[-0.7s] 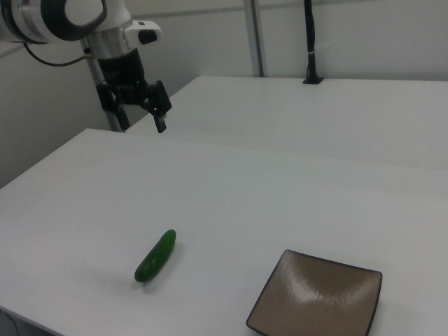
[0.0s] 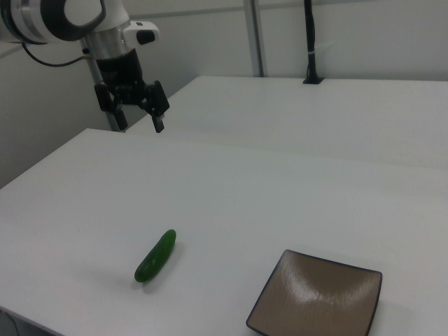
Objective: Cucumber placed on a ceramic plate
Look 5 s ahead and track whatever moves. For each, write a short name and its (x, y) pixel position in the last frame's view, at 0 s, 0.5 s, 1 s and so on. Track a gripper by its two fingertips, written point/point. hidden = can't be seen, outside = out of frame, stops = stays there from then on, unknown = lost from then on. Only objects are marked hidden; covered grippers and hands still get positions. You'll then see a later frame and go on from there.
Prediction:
green cucumber: (156, 256) (156, 256) (156, 256) (156, 256) (156, 256) (156, 256) (156, 256) (156, 256) (159, 245) (167, 224) (181, 195)
gripper: (159, 131)/(126, 129) (148, 152)/(114, 150) (137, 187)/(104, 186) (142, 219)/(111, 216) (156, 238)/(128, 233) (169, 251)/(140, 247) (171, 258)/(146, 255) (165, 260)/(153, 259) (167, 258)/(155, 256) (172, 225)/(159, 223) (184, 180)/(170, 176)

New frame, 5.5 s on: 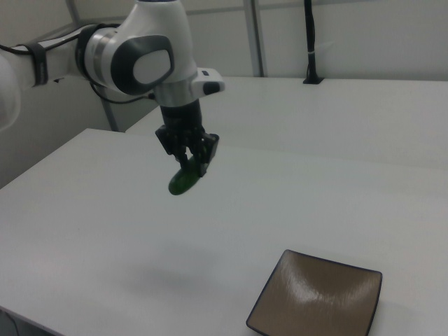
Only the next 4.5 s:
green cucumber: (194, 168) (250, 197) (283, 233) (311, 271) (316, 280) (319, 288) (322, 294) stops
gripper: (201, 174)/(187, 171) (258, 198)/(241, 195) (305, 238)/(287, 234) (326, 274)/(308, 270) (335, 285)/(315, 281) (343, 285)/(308, 278) (334, 256)/(290, 248) (264, 180)/(221, 174) (186, 137)/(150, 128) (148, 135)/(117, 127)

